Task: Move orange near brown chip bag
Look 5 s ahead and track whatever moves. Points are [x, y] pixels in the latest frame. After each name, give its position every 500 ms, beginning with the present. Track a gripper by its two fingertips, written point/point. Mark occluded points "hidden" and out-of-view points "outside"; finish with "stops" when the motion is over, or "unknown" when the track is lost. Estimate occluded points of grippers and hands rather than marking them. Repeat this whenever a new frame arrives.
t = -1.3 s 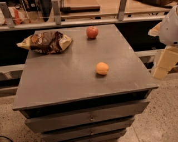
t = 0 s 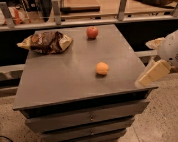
orange: [102, 69] [102, 69] [102, 69] [102, 69] [102, 69] [102, 69] [102, 69] [102, 69] [102, 69] [101, 65] [98, 54]
robot gripper: [136, 85]/[146, 44] [130, 85]/[140, 45] [124, 86]/[135, 47] [118, 84]/[130, 47] [111, 79]/[123, 47] [105, 80]/[116, 49] [101, 80]/[111, 50] [98, 80]/[107, 53] [96, 75]/[101, 60] [95, 69]/[99, 57] [92, 58]/[97, 48]

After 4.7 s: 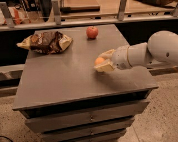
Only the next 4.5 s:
orange: [100, 63] [95, 52] [88, 44] [80, 42] [74, 42] [72, 44] [71, 45] stops
robot gripper: [95, 67]/[99, 56] [89, 55]/[94, 45] [82, 48]/[86, 38] [74, 46]/[79, 36] [69, 45]/[73, 36] [68, 47]/[71, 38] [67, 49]/[70, 40] [66, 49]/[70, 40] [66, 49]/[70, 41] [67, 54]/[75, 37]

